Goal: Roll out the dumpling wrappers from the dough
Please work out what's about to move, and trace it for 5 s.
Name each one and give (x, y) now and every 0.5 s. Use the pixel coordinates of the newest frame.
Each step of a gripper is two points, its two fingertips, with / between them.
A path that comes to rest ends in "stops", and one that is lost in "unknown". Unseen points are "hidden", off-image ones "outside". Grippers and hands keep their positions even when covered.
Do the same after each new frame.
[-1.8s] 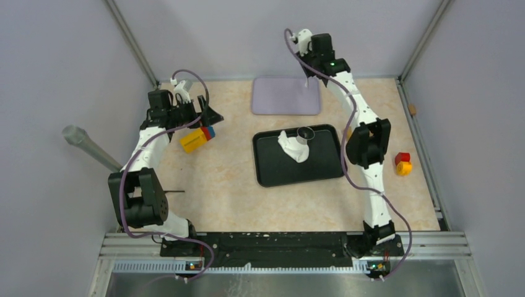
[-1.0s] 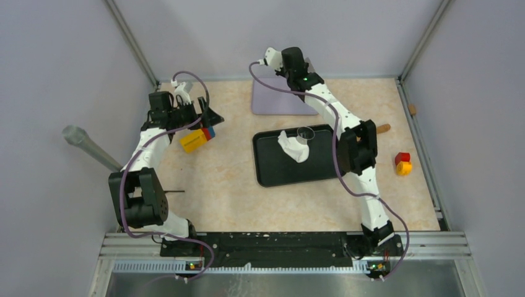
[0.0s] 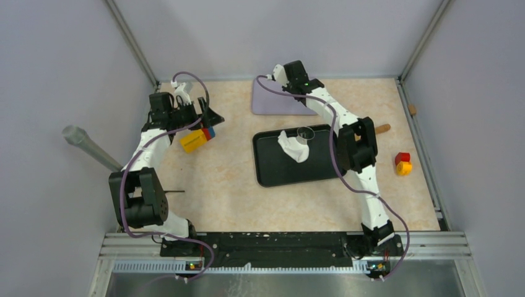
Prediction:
robot's left gripper: (209, 120)/(223, 118) (209, 120)/(223, 118) (209, 121)/(223, 119) (209, 121)/(223, 119) (209, 121)/(223, 119) (209, 121)/(223, 119) (217, 112)/(232, 108) (223, 114)/(237, 109) (226, 117)/(240, 112) stops
robot's right gripper: (304, 90)/(307, 86) (309, 94)/(311, 90) (310, 91)/(312, 87) (275, 72)/(278, 67) (256, 85)/(258, 81) (255, 93)/(257, 90) (255, 86)/(259, 84) stops

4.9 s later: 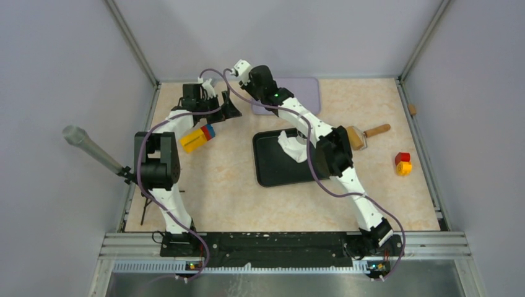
metal ring cutter: (305, 135) (305, 135) (305, 135) (305, 135) (305, 135) (300, 123) (292, 106) (285, 93) (279, 86) (273, 79) (268, 81)
small round dough wrapper: (304, 138) (304, 138) (304, 138) (304, 138) (304, 138) (299, 126) (292, 108) (285, 96) (279, 88) (274, 81) (274, 80)
metal scraper with wooden handle: hidden hidden (332, 80) (331, 85) (330, 86) (327, 84) (323, 80) (313, 78) (298, 75) (284, 73) (282, 69)
robot's left gripper: (226, 118)/(240, 114) (233, 113)/(250, 111) (286, 115)/(303, 120) (288, 129)/(301, 132) (296, 125)/(305, 128) (300, 133)/(300, 133) (301, 123)/(301, 123) (258, 75)/(258, 75) (266, 75)/(266, 75) (267, 76)/(267, 76) (263, 78)/(263, 78)
robot's right gripper: (252, 89)/(255, 86) (269, 84)/(272, 80) (330, 74)/(335, 70) (330, 80)/(335, 77) (330, 81)/(335, 78) (333, 77)/(338, 74) (332, 76)/(336, 74) (305, 73)/(309, 71) (282, 74)/(286, 71) (282, 68)/(285, 65) (281, 69)/(284, 66)

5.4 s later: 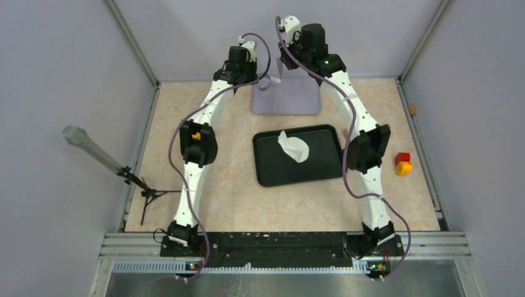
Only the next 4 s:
metal ring cutter: (263, 82) (254, 87) (239, 96) (225, 124) (223, 139) (224, 148) (224, 154) stops
small round dough wrapper: (275, 80) (279, 92) stops
metal scraper with wooden handle: (281, 65) (287, 75) (295, 72) (327, 94) (348, 119) (365, 143) (374, 161) (376, 171) (377, 179)
robot's left gripper: (256, 78)/(256, 78) (247, 84)/(247, 84) (235, 89)/(235, 89) (214, 113)/(214, 113) (219, 144)/(224, 147) (211, 130)/(230, 140) (205, 137)/(225, 149) (200, 142)/(220, 155) (196, 150)/(217, 164)
robot's right gripper: (281, 59)/(285, 56) (286, 71)/(289, 69) (294, 67)/(298, 65) (338, 87)/(342, 86) (343, 108)/(347, 107) (359, 133)/(363, 132) (373, 151)/(376, 150) (390, 146)/(412, 140) (377, 118)/(401, 108)

